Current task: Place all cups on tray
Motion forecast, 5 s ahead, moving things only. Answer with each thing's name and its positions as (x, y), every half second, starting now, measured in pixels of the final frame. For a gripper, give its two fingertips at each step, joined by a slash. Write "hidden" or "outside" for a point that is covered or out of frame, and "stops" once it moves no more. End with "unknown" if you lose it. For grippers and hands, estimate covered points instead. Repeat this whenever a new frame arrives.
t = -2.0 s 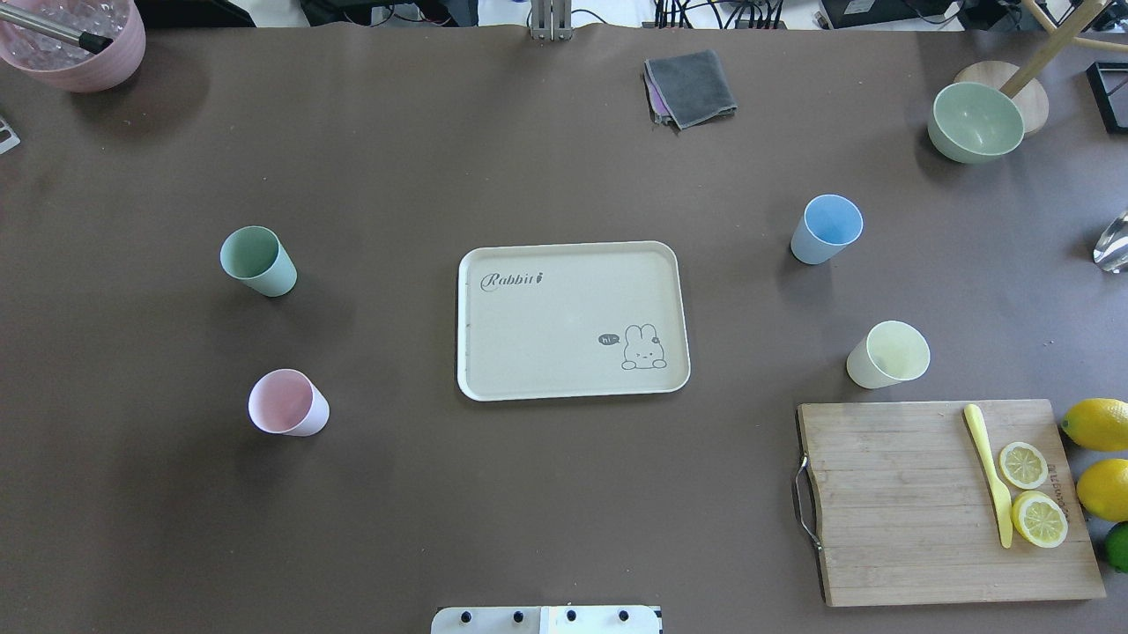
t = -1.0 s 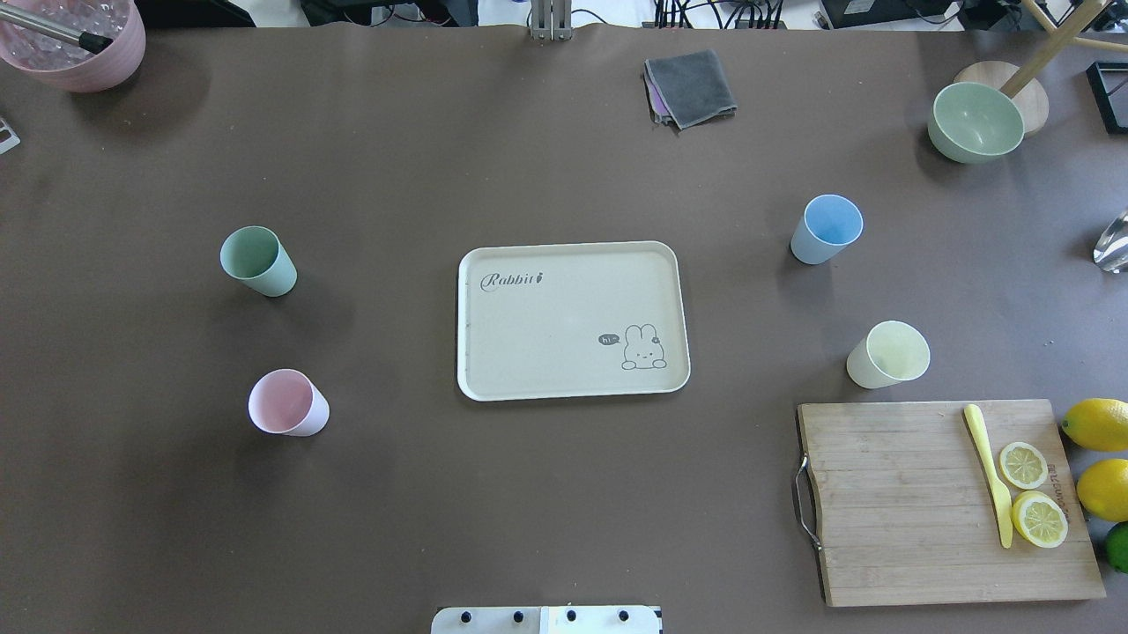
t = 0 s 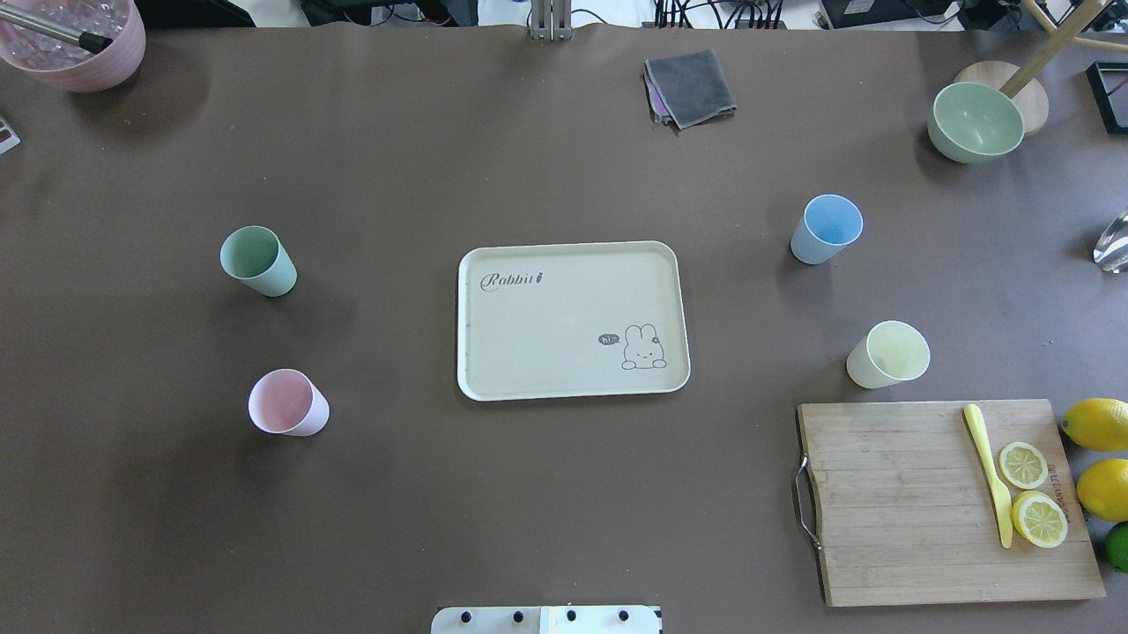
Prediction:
pale yellow cup: (888, 356) (888, 356) (888, 356) (888, 356) (888, 356) (888, 356) (888, 356) (888, 357) (874, 347) (833, 326) (769, 301)
robot's left gripper: outside outside outside outside outside outside outside outside outside outside outside/(46, 212)
robot's right gripper: outside outside outside (1078, 227)/outside (979, 260)/(1042, 253) (906, 305)/(972, 301) (893, 345)/(957, 340) (903, 364)/(948, 360) (899, 356)/(901, 356) (866, 318)/(868, 318) (800, 298)/(802, 299)

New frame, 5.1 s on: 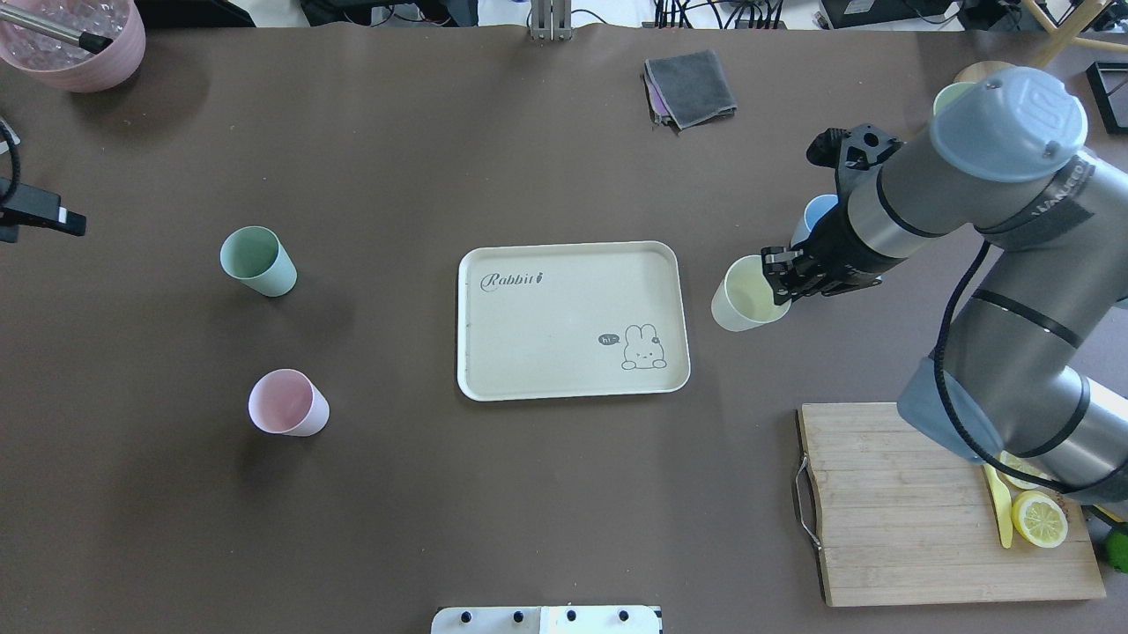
pale yellow cup: (751, 294) (701, 302) (680, 310) (663, 317) (653, 321) stops
pink cup: (287, 403) (287, 403) (287, 403) (287, 403) (287, 403) (287, 403) (288, 403) (289, 403) (319, 384) (375, 357) (460, 322)
robot's left gripper: (16, 231)/(79, 226) (115, 283)/(178, 276) (183, 327)/(246, 323) (206, 351)/(269, 349) (211, 360)/(274, 359) (215, 365)/(277, 365) (228, 382)/(288, 385) (256, 399)/(282, 401) (278, 393)/(281, 393) (368, 349)/(370, 349) (435, 325)/(438, 325)
robot's right gripper: (778, 299)/(780, 300) (725, 309)/(727, 309) (694, 307)/(696, 307) (684, 318)/(686, 318) (674, 323)/(676, 323) (668, 323)/(672, 323) (642, 310)/(699, 311) (656, 278)/(725, 283) (696, 238)/(766, 245) (766, 211)/(836, 212) (827, 208)/(896, 206)

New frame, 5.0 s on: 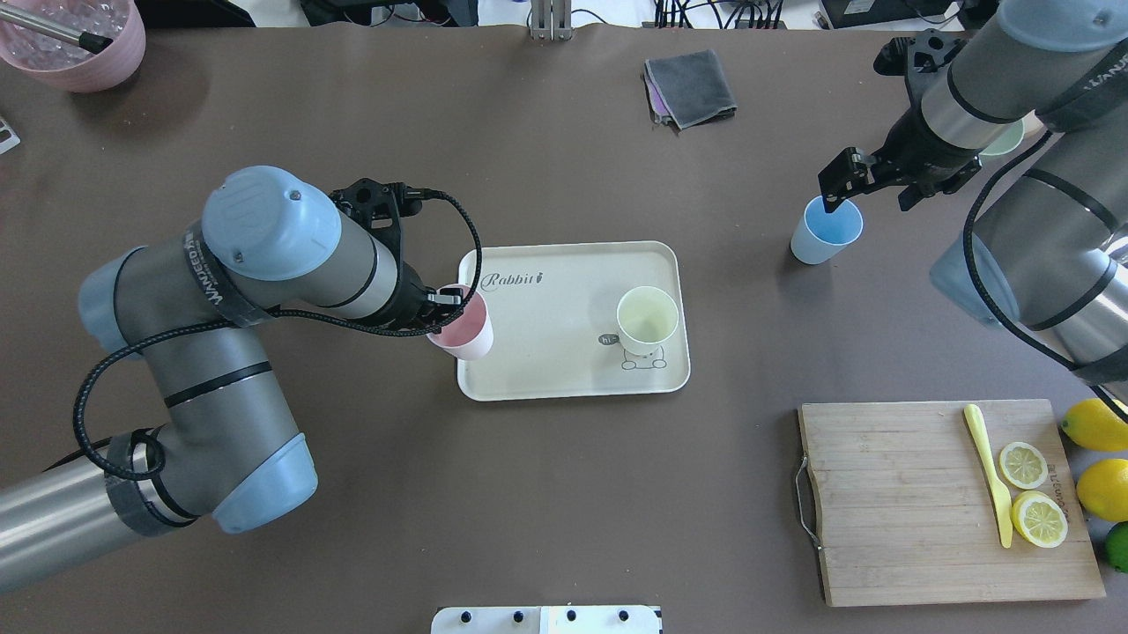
pink cup: (460, 322) (489, 325) (500, 345) stops
blue cup: (827, 229) (827, 229) (827, 229) (827, 229) (827, 229) (827, 229) (821, 225) (803, 212) (769, 199) (701, 201) (650, 223)
robot's left gripper: (435, 325)/(438, 325) (466, 325)/(468, 325) (476, 347)/(478, 347) (475, 351)/(483, 351) (449, 344)/(504, 343) (441, 337)/(508, 335) (432, 312)/(501, 310) (397, 255)/(468, 253) (286, 176)/(356, 184) (202, 144)/(269, 162) (183, 158)/(245, 177)
robot's right gripper: (827, 208)/(896, 206) (857, 209)/(927, 205) (872, 220)/(941, 217) (873, 224)/(941, 221) (856, 214)/(921, 211) (841, 228)/(903, 224) (836, 237)/(859, 235) (827, 228)/(829, 228) (791, 202)/(794, 202) (717, 207)/(719, 207) (667, 234)/(669, 234)

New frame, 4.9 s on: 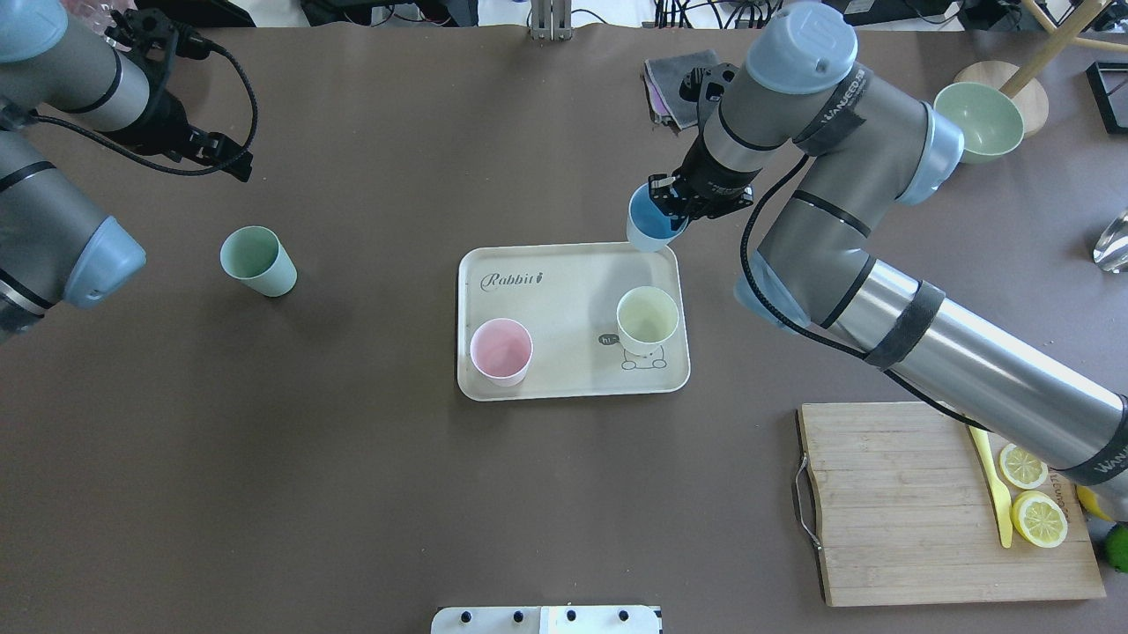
blue cup: (656, 217) (637, 240) (626, 258) stops
green cup: (259, 261) (259, 261) (259, 261) (259, 261) (259, 261) (259, 261) (259, 261) (299, 234) (374, 215) (445, 253) (479, 268)
robot's left gripper: (185, 154)/(247, 173) (185, 165)/(245, 184) (174, 180)/(234, 198) (174, 193)/(234, 209) (175, 211)/(234, 227) (195, 240)/(249, 253) (231, 251)/(241, 253) (270, 228)/(271, 228) (344, 210)/(345, 210) (419, 248)/(420, 248) (464, 267)/(465, 267)
robot's right gripper: (677, 225)/(680, 225) (652, 260)/(654, 260) (648, 269)/(651, 268) (623, 247)/(665, 248) (625, 202)/(689, 209) (651, 160)/(715, 173) (705, 132)/(769, 148) (835, 140)/(897, 153) (931, 193)/(991, 198) (973, 216)/(1036, 217) (1003, 230)/(1068, 229)

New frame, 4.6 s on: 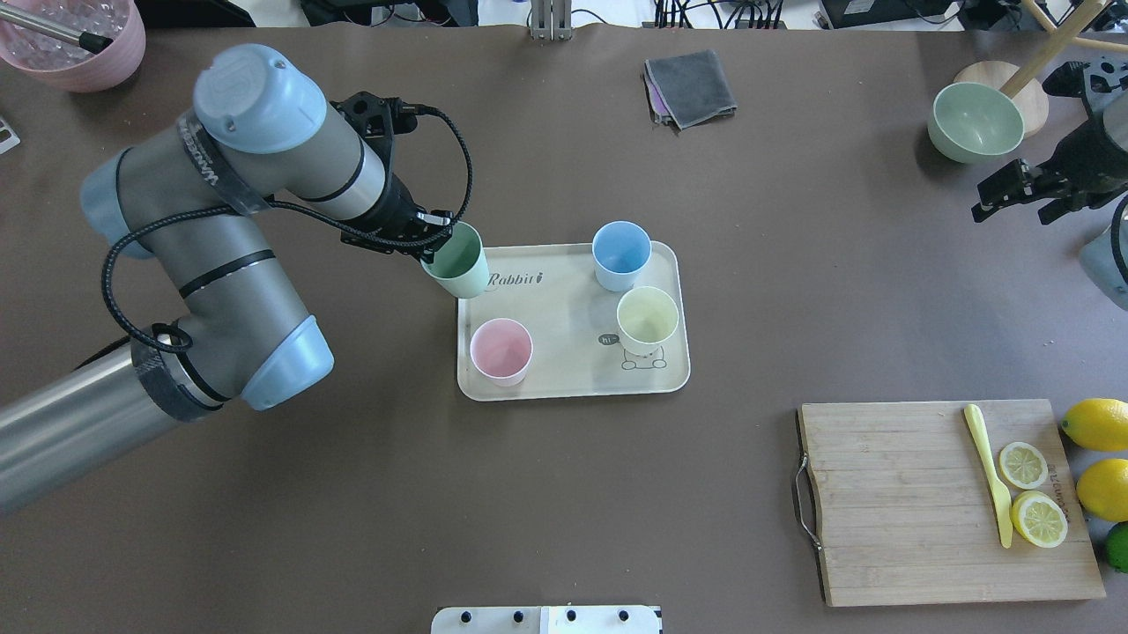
green cup: (455, 259) (483, 269) (503, 278) stops
robot's left gripper: (427, 254)/(429, 254) (468, 267)/(469, 267) (478, 272)/(480, 272) (470, 271)/(489, 271) (417, 221)/(476, 224) (260, 159)/(330, 164) (120, 136)/(192, 143) (19, 164)/(92, 174) outside outside outside
robot's right gripper: (977, 217)/(1040, 218) (1008, 233)/(1072, 232) (1034, 248)/(1099, 247) (1041, 243)/(1107, 243) (1067, 226)/outside (1126, 216)/outside outside outside outside outside outside

